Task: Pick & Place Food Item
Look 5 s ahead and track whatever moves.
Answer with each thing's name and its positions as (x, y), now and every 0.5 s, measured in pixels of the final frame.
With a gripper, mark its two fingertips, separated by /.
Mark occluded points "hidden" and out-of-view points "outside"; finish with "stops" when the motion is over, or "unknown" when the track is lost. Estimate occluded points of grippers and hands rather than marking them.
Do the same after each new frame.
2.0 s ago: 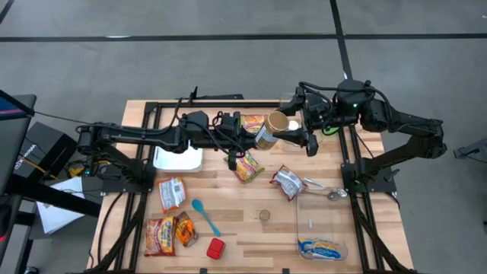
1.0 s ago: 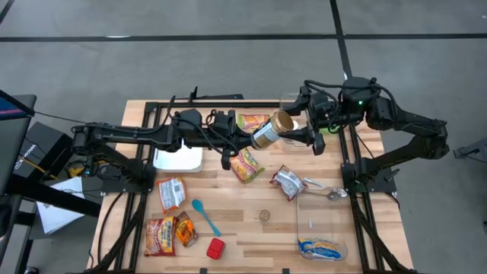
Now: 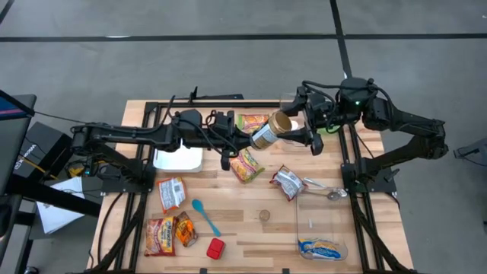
jar with tan lid: (271, 130) (289, 127) (305, 126) (306, 107) (297, 100) (293, 100) (291, 108) (290, 112) (289, 114) stops
robot's left gripper: (259, 137)/(259, 137) (253, 141)/(253, 141) (231, 126)/(231, 126) stops
robot's right gripper: (279, 138)/(274, 121) (294, 130)/(292, 113) (304, 127)/(309, 116) (300, 103)/(310, 98) (289, 97)/(298, 91) (287, 97)/(296, 92) (284, 108)/(293, 102) (285, 109)/(294, 104) (285, 115)/(293, 109) (282, 115)/(293, 107) (288, 104)/(299, 98)

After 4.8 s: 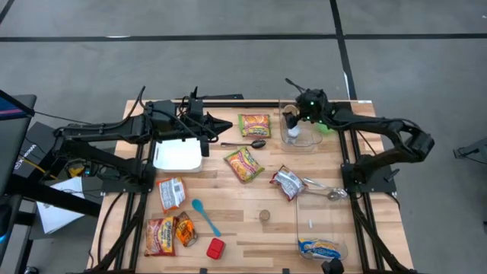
robot's left gripper: (233, 124)/(233, 124) (233, 124)/(233, 124) (232, 126)/(232, 126) (232, 126)/(232, 126) (222, 178)/(222, 185) (194, 205)/(195, 212) (194, 203)/(195, 208) (195, 197)/(197, 203) (193, 201)/(195, 207) (195, 201)/(197, 206) (202, 206)/(202, 207)
robot's right gripper: (283, 112)/(294, 104) (295, 106)/(303, 100) (321, 122)/(317, 114) (326, 120)/(322, 112) stops

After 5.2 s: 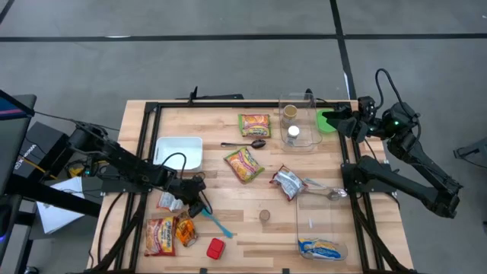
blue plastic spoon: (215, 221) (215, 190) (215, 160) (204, 149) (208, 148) (227, 122) (229, 125) (207, 139) (189, 142) (181, 146) (179, 150)
robot's left gripper: (206, 207)/(206, 207) (220, 181)/(220, 182) (200, 155)/(200, 155) (184, 150)/(184, 150) (190, 151)/(190, 151) (197, 105)/(197, 105) (222, 103)/(222, 103) (199, 126)/(199, 126) (186, 116)/(186, 116) (182, 135)/(182, 135) (188, 137)/(188, 137)

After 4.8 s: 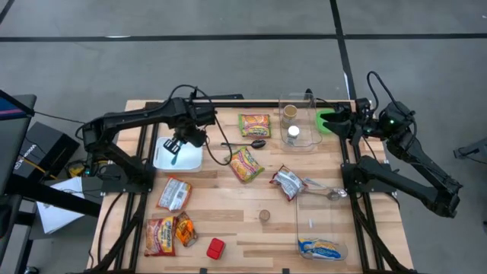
blue plastic spoon: (179, 150) (179, 150) (179, 154) (181, 157) (185, 158) stops
robot's left gripper: (187, 137)/(187, 137) (188, 137)/(188, 137) (188, 142)/(188, 142) (189, 144)/(187, 146) (199, 130)/(196, 136) (222, 96)/(226, 102) (239, 106)/(245, 106) (244, 125)/(250, 124) (241, 133)/(247, 132) (245, 133)/(251, 132) (249, 130)/(250, 130)

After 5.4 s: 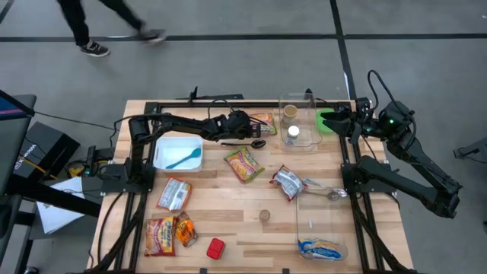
green and pink ramen packet: (259, 125) (256, 128) (262, 137) (265, 164) (264, 167) (263, 168) (263, 168) (261, 164) (259, 160) (268, 165) (288, 170)
robot's left gripper: (254, 131)/(254, 131) (260, 124)/(260, 124) (265, 139)/(265, 139) (261, 161)/(261, 161) (259, 166)/(259, 166) (259, 166)/(259, 166) (259, 166)/(259, 166) (259, 166)/(259, 166) (257, 167)/(255, 173) (236, 169)/(231, 176) (230, 155)/(227, 163)
robot's right gripper: (321, 121)/(319, 115) (322, 121)/(319, 115) (320, 122)/(318, 114) (298, 134)/(294, 125) (279, 138)/(273, 129) (267, 152)/(261, 144) (268, 157)/(262, 151) (265, 154)/(265, 154) (265, 154)/(265, 154) (273, 156)/(273, 156) (288, 163)/(288, 163)

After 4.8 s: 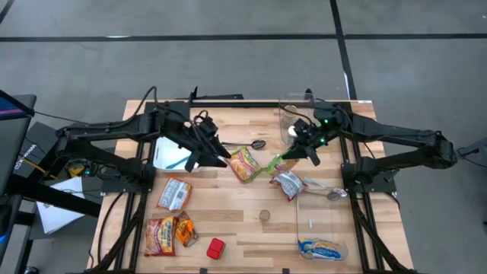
green and pink ramen packet: (281, 164) (298, 179) (309, 191) (320, 204) (325, 214) (325, 223) (322, 227) stops
robot's right gripper: (282, 158)/(282, 158) (297, 172)/(297, 172) (309, 187)/(309, 187) (317, 199)/(317, 199) (319, 211)/(319, 211) (317, 220)/(317, 220) (315, 222)/(315, 222) (308, 238)/(308, 238) (301, 235)/(307, 234) (316, 204)/(321, 203) (312, 192)/(312, 192)

